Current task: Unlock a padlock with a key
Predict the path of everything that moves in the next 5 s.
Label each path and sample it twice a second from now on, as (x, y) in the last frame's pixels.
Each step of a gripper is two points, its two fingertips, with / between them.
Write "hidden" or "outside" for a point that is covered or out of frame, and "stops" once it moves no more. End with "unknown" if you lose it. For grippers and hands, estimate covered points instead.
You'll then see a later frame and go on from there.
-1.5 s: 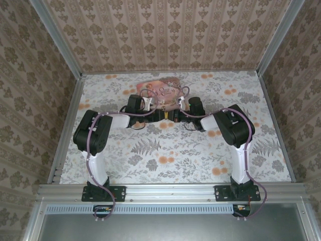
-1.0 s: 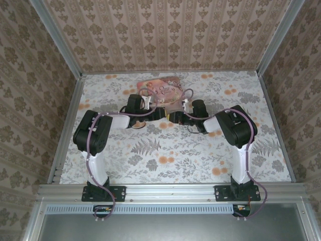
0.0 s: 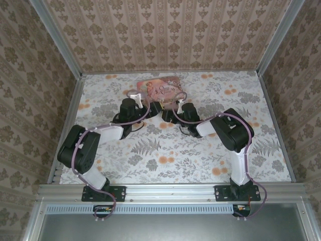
pink illustrated box: (160, 93) (160, 92) (159, 91) (158, 91) (158, 91) (158, 94) (156, 98) (156, 99) (156, 99) (157, 99) (159, 98)
small blue padlock: (163, 109) (161, 108) (160, 107) (158, 106) (157, 106) (158, 112) (159, 116) (159, 116) (159, 116) stops
small keys on a ring: (164, 113) (161, 112) (159, 111) (157, 110) (156, 111) (158, 117) (158, 121) (159, 121) (159, 121) stops
robot's left gripper: (154, 107)/(162, 103) (150, 107)/(158, 101) (149, 107)/(157, 101) (147, 106)/(155, 100) (146, 104)/(154, 98) (146, 114)/(155, 108) (150, 129)/(156, 125) (155, 127)/(159, 124) (157, 124)/(158, 121) (158, 122)/(159, 120) (159, 120)/(159, 120)
robot's right gripper: (163, 111)/(171, 112) (159, 109)/(168, 109) (155, 108)/(162, 108) (156, 108)/(159, 108) (156, 107)/(156, 107) (158, 113)/(159, 113) (159, 117)/(159, 117) stops

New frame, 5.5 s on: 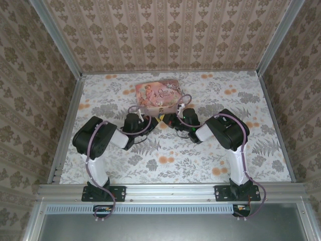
robot's left gripper: (160, 119)/(160, 119) (160, 121)/(160, 121) (159, 121)/(159, 121) (148, 119)/(156, 117) (154, 122)/(157, 119) (156, 121)/(158, 118) (158, 120)/(160, 118) (158, 123)/(160, 121) (160, 121)/(161, 120) (161, 120)/(161, 120) (161, 122)/(161, 122)

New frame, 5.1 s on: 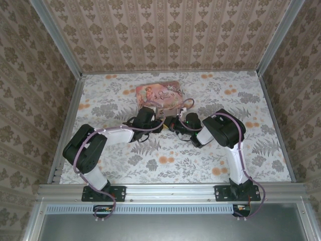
pink illustrated box: (160, 99) (162, 101) (164, 103) (165, 103) (165, 103) (166, 103) (166, 101) (167, 100) (167, 99) (168, 98) (174, 94)
small blue padlock: (163, 117) (165, 119) (167, 120) (169, 120) (170, 119) (172, 118) (175, 115) (178, 111) (180, 108) (182, 106) (188, 103)
small keys on a ring: (164, 122) (165, 123) (165, 125) (167, 124) (169, 124) (170, 122) (173, 119) (176, 115) (178, 113) (180, 111) (186, 107)
robot's left gripper: (159, 123)/(162, 123) (147, 113)/(158, 111) (134, 105)/(151, 103) (136, 109)/(153, 111) (137, 110)/(154, 113) (140, 110)/(156, 112) (143, 109)/(158, 112) (145, 109)/(160, 111) (147, 109)/(161, 110) (148, 108)/(162, 109) (147, 113)/(160, 114)
robot's right gripper: (161, 119)/(161, 120) (164, 121)/(164, 121) (167, 122)/(167, 122) (169, 122)/(169, 122) (170, 121)/(170, 122) (173, 119)/(173, 119) (175, 115)/(176, 115) (178, 111)/(179, 111) (180, 109)/(181, 109) (182, 108)/(182, 108) (190, 100)/(190, 101)

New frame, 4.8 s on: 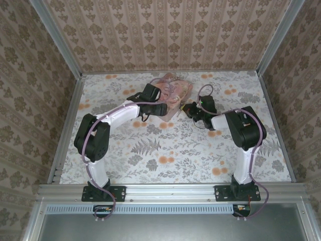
pink illustrated box: (169, 97) (182, 90) (183, 94) (177, 104) (178, 106) (178, 106) (177, 105) (176, 104) stops
small blue padlock: (183, 105) (195, 98) (195, 103) (190, 115) (191, 117) (191, 117) (191, 115) (194, 111) (196, 112) (189, 126) (176, 144)
small keys on a ring: (181, 110) (194, 103) (194, 108) (189, 119) (190, 122) (190, 121) (191, 119) (193, 115) (195, 116) (187, 130) (174, 150)
robot's left gripper: (150, 107)/(163, 109) (142, 122)/(155, 124) (143, 113)/(158, 115) (153, 100)/(169, 104) (155, 106)/(170, 114) (159, 107)/(171, 115) (162, 106)/(172, 114) (163, 105)/(174, 113) (163, 105)/(174, 113) (159, 104)/(174, 112) (139, 101)/(158, 104)
robot's right gripper: (183, 106)/(184, 107) (194, 100)/(195, 100) (194, 106)/(194, 106) (189, 117)/(189, 117) (190, 119)/(191, 119) (191, 119)/(192, 119) (191, 115)/(191, 116) (194, 110)/(194, 110) (199, 113)/(199, 113) (186, 129)/(186, 130) (172, 148)/(172, 148)

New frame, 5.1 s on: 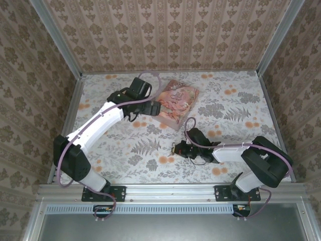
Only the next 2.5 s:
robot's left gripper: (138, 104)/(156, 107) (125, 108)/(143, 106) (94, 108)/(113, 104) (89, 120)/(107, 116) (96, 116)/(113, 114) (95, 114)/(113, 112)
robot's right gripper: (174, 149)/(174, 149) (187, 128)/(198, 135) (218, 100)/(234, 108) (228, 109)/(246, 115) (218, 111)/(236, 112) (218, 109)/(236, 110)

